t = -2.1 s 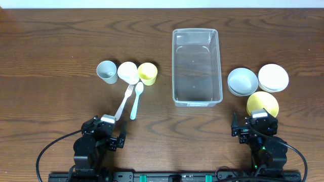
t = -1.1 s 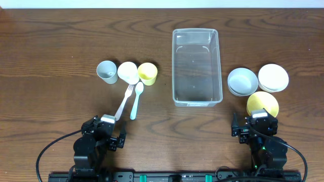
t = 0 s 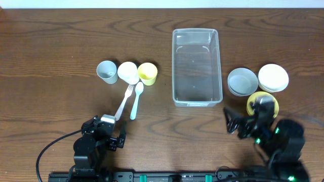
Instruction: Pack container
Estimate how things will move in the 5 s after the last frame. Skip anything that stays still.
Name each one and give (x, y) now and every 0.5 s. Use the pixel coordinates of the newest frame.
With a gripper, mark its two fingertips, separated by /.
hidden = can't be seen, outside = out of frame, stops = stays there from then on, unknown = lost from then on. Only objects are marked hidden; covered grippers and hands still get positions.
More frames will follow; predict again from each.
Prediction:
yellow bowl: (263, 106) (263, 106) (263, 106) (262, 106) (255, 97) (236, 68) (219, 62) (202, 57) (190, 53) stops
gray-blue bowl: (242, 82) (242, 82) (242, 82) (242, 81) (239, 78) stops
robot's right gripper: (224, 109)/(248, 105) (249, 74)/(276, 81) (269, 94)/(288, 107) (266, 113)/(271, 117) (275, 110)/(275, 110) (232, 64)/(232, 64) (206, 45)/(206, 45) (196, 46)/(207, 49) (269, 35)/(283, 43) (277, 80)/(289, 90) (277, 94)/(277, 94)

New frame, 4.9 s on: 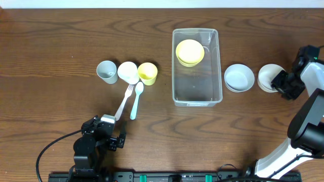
white bowl: (272, 78) (273, 73) (234, 62) (196, 51) (190, 50) (190, 51) (190, 51) (190, 51) (190, 52) stops
gray-blue bowl: (239, 78) (232, 77) (232, 77) (232, 77) (232, 77) (232, 77) (230, 75) (233, 47) (202, 40) (190, 52) (191, 53)
robot's right gripper: (274, 90)/(282, 96) (284, 83)/(284, 83) (220, 39)/(220, 39) (198, 46)/(200, 46) (221, 43)/(237, 47) (242, 68)/(258, 75) (242, 81)/(243, 81) (254, 53)/(254, 53) (216, 41)/(216, 41) (199, 53)/(212, 56) (257, 50)/(279, 64)

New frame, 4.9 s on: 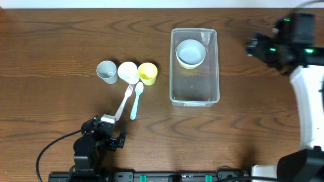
gray-blue cup: (107, 72) (107, 72) (107, 72) (107, 72) (107, 72) (107, 72) (101, 70) (165, 54) (188, 78) stops
robot's left gripper: (98, 117)/(123, 124) (97, 116)/(122, 122) (92, 107)/(120, 110) (88, 79)/(115, 76) (79, 78)/(101, 69) (90, 77)/(99, 73) (91, 75)/(92, 74) (156, 50)/(157, 50) (181, 74)/(181, 74) (175, 71)/(182, 75) (142, 48)/(162, 57)
robot's right gripper: (245, 45)/(265, 56) (275, 62)/(295, 79) stops

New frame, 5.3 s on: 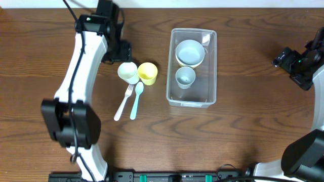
white cup: (129, 73) (129, 73) (133, 62) (186, 69) (186, 75) stops
yellow cup: (147, 74) (148, 74) (148, 74) hidden (148, 74) (148, 74) (149, 74) (152, 75) (148, 63) (181, 65) (187, 71)
robot's left gripper: (109, 59)/(128, 59) (121, 75)/(122, 75) (120, 59)/(121, 59) (176, 64)/(177, 64) (167, 65)/(180, 74) (125, 48)/(143, 53) (130, 72)/(142, 74) (141, 72)/(146, 73) (134, 70)/(134, 70) (173, 54)/(174, 54) (179, 69)/(182, 70)

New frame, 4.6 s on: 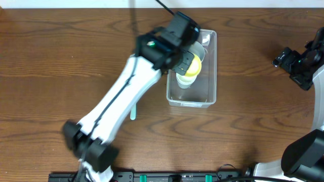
yellow cup: (190, 66) (187, 72) stops
white plastic fork: hidden hidden (123, 104) (123, 104) (123, 104) (120, 107) hidden hidden (189, 94) stops
robot's left gripper: (179, 58)/(179, 59) (174, 66)/(185, 72) (120, 60)/(141, 68) (112, 93)/(129, 96) (114, 104)/(127, 107) (119, 109)/(121, 109) (136, 68)/(138, 69) (190, 86)/(190, 87) (195, 81)/(197, 98) (130, 75)/(146, 84) (125, 96)/(140, 100)

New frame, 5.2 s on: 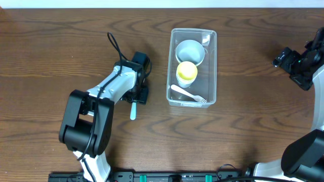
gray-blue cup: (185, 78) (185, 78) (185, 78) hidden hidden hidden hidden (183, 87) stops
white cup: (186, 75) (186, 75) (186, 75) hidden hidden hidden hidden (180, 92) stops
yellow cup: (187, 72) (187, 72) (187, 72) (187, 72) (187, 72) (187, 71) (182, 89) (178, 95) stops
light blue plastic spoon: (135, 100) (135, 102) (145, 72) hidden hidden (190, 106) stops
robot's left gripper: (126, 98)/(141, 102) (135, 101)/(136, 102) (149, 70)/(150, 70) (189, 94)/(190, 96) (193, 96)/(193, 97) (187, 76)/(190, 101) (137, 80)/(163, 104) (87, 118)/(117, 143) (72, 121)/(106, 137) (75, 109)/(106, 109) (88, 115)/(114, 115)

